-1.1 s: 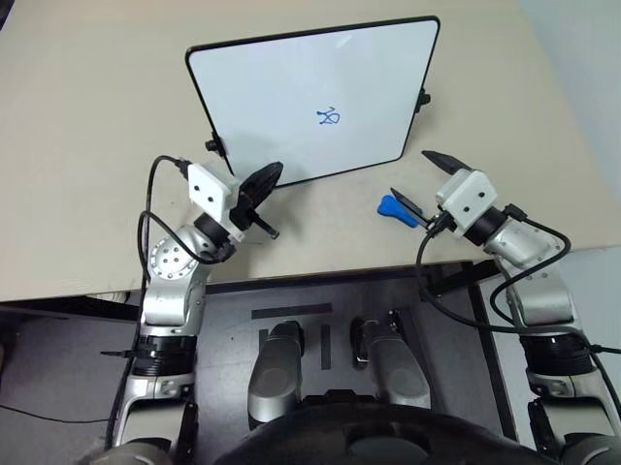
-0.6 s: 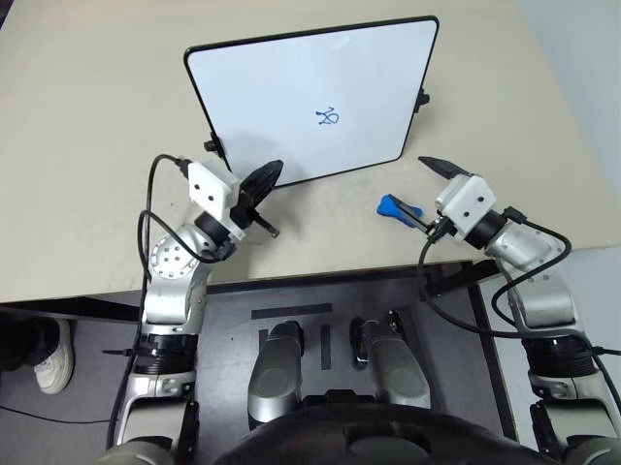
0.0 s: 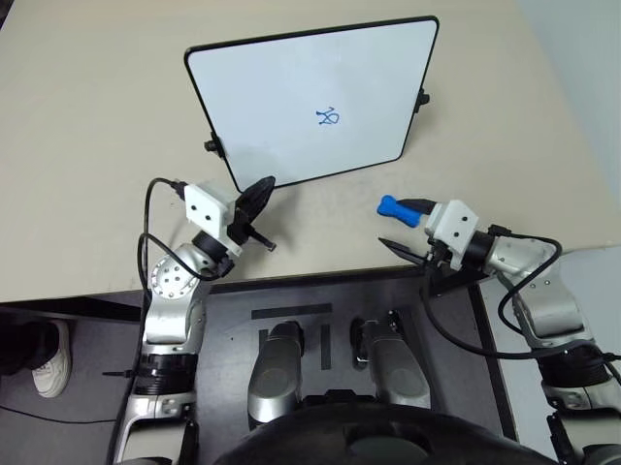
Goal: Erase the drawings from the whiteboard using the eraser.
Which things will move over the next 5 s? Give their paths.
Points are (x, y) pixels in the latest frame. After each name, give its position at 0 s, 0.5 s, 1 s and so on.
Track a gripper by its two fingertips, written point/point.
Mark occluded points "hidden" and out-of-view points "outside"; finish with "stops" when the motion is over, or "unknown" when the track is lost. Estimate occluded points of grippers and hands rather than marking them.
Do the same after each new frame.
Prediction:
blue bone-shaped eraser: (399, 210) (401, 207) (398, 205) (386, 179) (346, 121) (337, 137) (335, 108) (330, 131) (312, 104) (311, 118) (333, 154)
left gripper: (271, 176)/(275, 179) (279, 182)/(283, 185) (278, 180)/(282, 183) (278, 178)/(281, 181) (278, 175)/(281, 178) (278, 175)/(281, 178) (278, 172)/(281, 175) (278, 170)/(282, 173) (282, 166)/(286, 169) (283, 168)/(287, 171) (282, 172)/(285, 175)
right gripper: (378, 238)/(396, 201) (384, 236)/(402, 202) (391, 217)/(398, 204) (382, 185)/(384, 180) (342, 131)/(344, 124) (333, 145)/(336, 139) (332, 118)/(335, 111) (327, 140)/(330, 134) (309, 115)/(312, 108) (308, 127)/(311, 120) (330, 161)/(332, 156)

